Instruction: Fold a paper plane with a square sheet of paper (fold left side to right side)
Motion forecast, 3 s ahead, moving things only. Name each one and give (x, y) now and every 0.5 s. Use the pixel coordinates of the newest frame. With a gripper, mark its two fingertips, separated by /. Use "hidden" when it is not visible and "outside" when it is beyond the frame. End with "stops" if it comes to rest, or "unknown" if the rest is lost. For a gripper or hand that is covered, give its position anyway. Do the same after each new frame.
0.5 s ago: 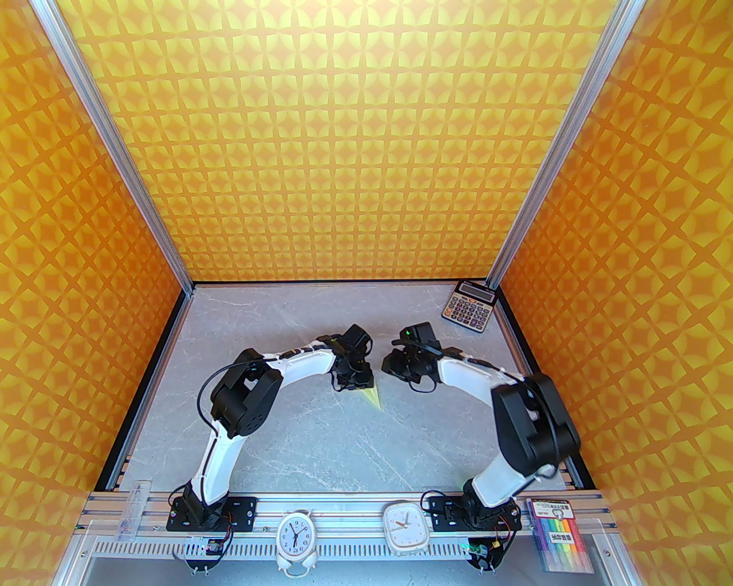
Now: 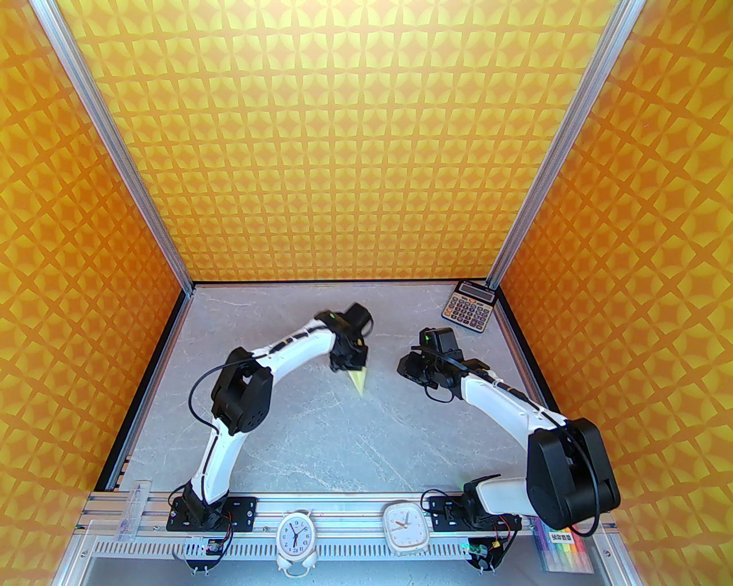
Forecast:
yellow paper plane: (356, 364) (334, 349) (325, 345) stops
left gripper: (356, 367)/(356, 364) (333, 354)/(336, 353) (324, 351)/(328, 350) (322, 330)/(322, 312) (240, 364)/(205, 338) (244, 358)/(211, 338) (246, 354)/(215, 338)
right gripper: (399, 372)/(399, 369) (400, 375)/(400, 372) (401, 380)/(401, 377) (407, 362)/(444, 323) (426, 356)/(456, 334) (426, 351)/(457, 331) (426, 348)/(457, 330)

